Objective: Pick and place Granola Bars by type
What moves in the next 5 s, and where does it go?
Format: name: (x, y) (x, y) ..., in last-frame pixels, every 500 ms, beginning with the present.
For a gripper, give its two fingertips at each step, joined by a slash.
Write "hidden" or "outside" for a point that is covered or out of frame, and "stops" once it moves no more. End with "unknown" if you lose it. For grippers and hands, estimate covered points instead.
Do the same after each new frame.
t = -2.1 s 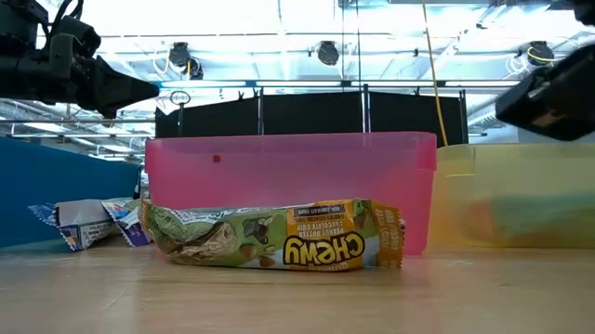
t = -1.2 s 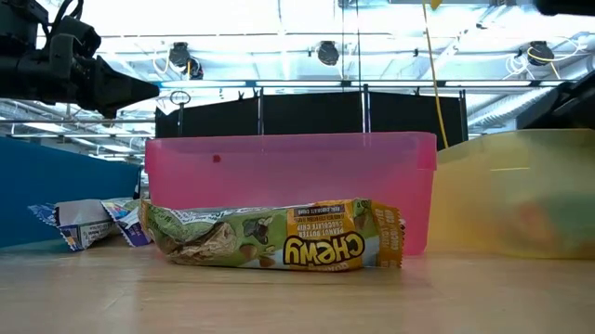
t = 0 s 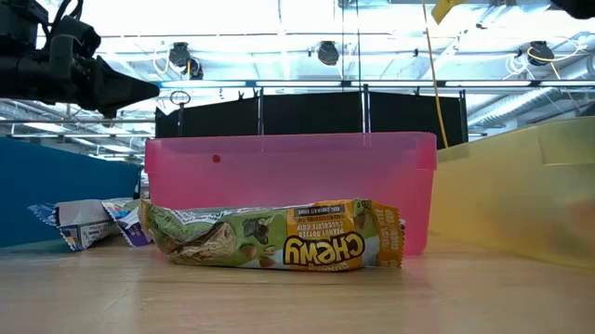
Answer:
pink plastic bin: (292, 194) (292, 194) (292, 194) (292, 194) (292, 194) (292, 194) (292, 194) (293, 194) (303, 192) (325, 191) (323, 192)
green and orange Chewy granola bar: (274, 236) (274, 236) (274, 236) (274, 236) (274, 236) (274, 236) (274, 236) (274, 236) (267, 237) (249, 240) (245, 241)
robot's left gripper: (160, 90)/(159, 88) (160, 86)/(159, 83) (167, 43)/(163, 37) (232, 10)/(228, 6) (272, 71)/(266, 69) outside outside (555, 163)/(579, 102) outside outside outside
robot's right gripper: outside outside outside (441, 32)/(438, 38) (450, 69)/(449, 74) (448, 72)/(448, 76) stops

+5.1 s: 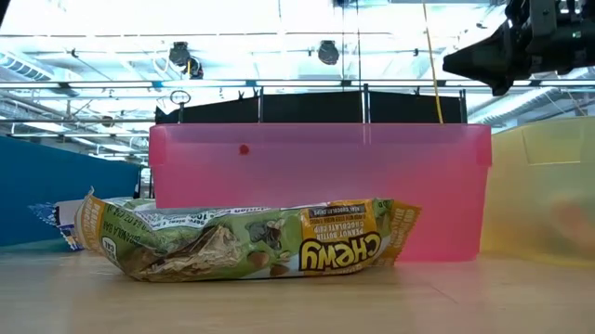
green and orange Chewy granola bar: (245, 241) (245, 241) (245, 241) (197, 239) (163, 247) (153, 245) (128, 245) (107, 246) (125, 235) hidden (304, 101)
robot's left gripper: outside (271, 201)/(224, 215) (246, 231)/(194, 245) (161, 228)/(91, 242) (105, 236)/(73, 239) (91, 232)/(20, 237) outside (13, 253)/outside outside outside (272, 108)/(271, 107)

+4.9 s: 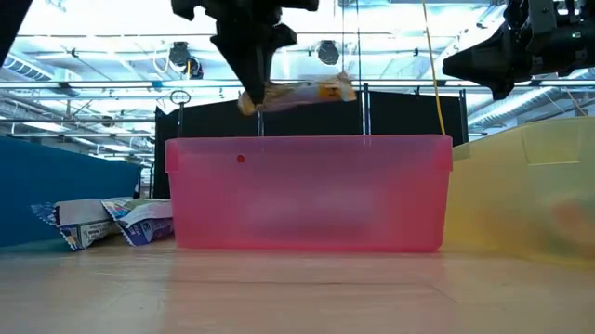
green and orange Chewy granola bar: (297, 95) (307, 159) (305, 198) (305, 206) (305, 214) stops
light blue and orange Chewy granola bar: hidden hidden hidden hidden hidden hidden (483, 297) (271, 281) (153, 262) stops
robot's left gripper: (262, 104)/(261, 104) (271, 146)/(264, 144) (312, 64)/(282, 36) (511, 40)/(501, 28) outside outside outside outside outside (198, 39)/outside (134, 213)/outside

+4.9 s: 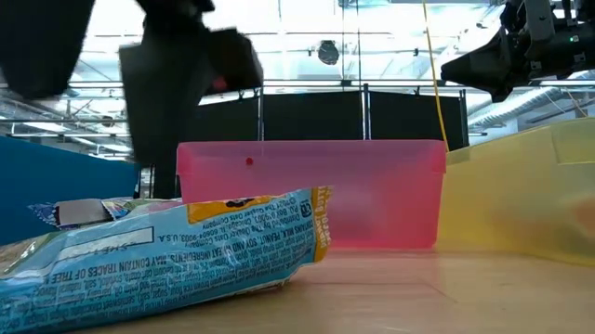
light blue and orange Chewy granola bar: (152, 262) (153, 262) (150, 263) (163, 268) (144, 265) (145, 266) (146, 267) (173, 240) (237, 168) (301, 96) (292, 177)
robot's left gripper: (158, 172)/(33, 103) (176, 233)/(77, 213) (130, 260)/(55, 250) (101, 183)/(99, 183) outside (153, 219)/(34, 198) (108, 242)/outside (72, 300)/outside (60, 198)/(48, 194) (286, 99)/(285, 98) (288, 151)/(280, 142)

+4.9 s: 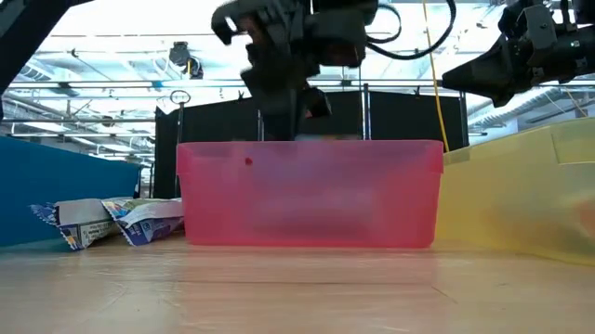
light blue and orange Chewy granola bar: (293, 167) (288, 218) stops
robot's left gripper: (285, 153)/(280, 149) (275, 88)/(266, 74) (239, 72)/(237, 67) (193, 152)/(196, 150) (207, 176)/(209, 174) (206, 177)/(208, 174) (195, 213)/(198, 211) (197, 197)/(205, 186) (197, 213)/(210, 206) (205, 210)/(212, 205) (208, 201)/(208, 201)
robot's right gripper: (445, 91)/(445, 96) (445, 90)/(445, 94) (445, 89)/(444, 93) (444, 91)/(445, 95) (449, 84)/(447, 88) (461, 81)/(458, 86) stops

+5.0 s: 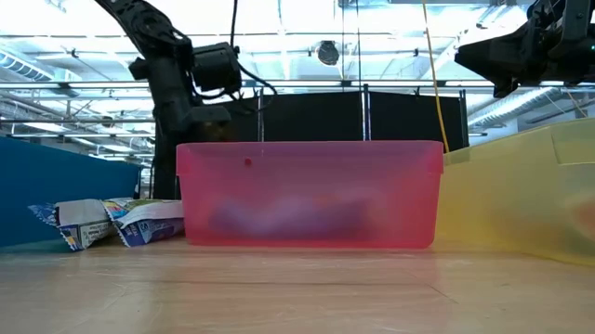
dark blue granola bar: hidden hidden (173, 196) hidden hidden (173, 169) (90, 94) hidden hidden hidden hidden
robot's left gripper: (208, 199)/(208, 199) (187, 113)/(187, 113) (147, 88)/(147, 87) (155, 180)/(145, 180) (164, 220)/(153, 224) (160, 213)/(159, 214) (115, 98)/(113, 97) outside (51, 121)/(28, 100) (143, 140)/(149, 117) (118, 201)/(133, 187)

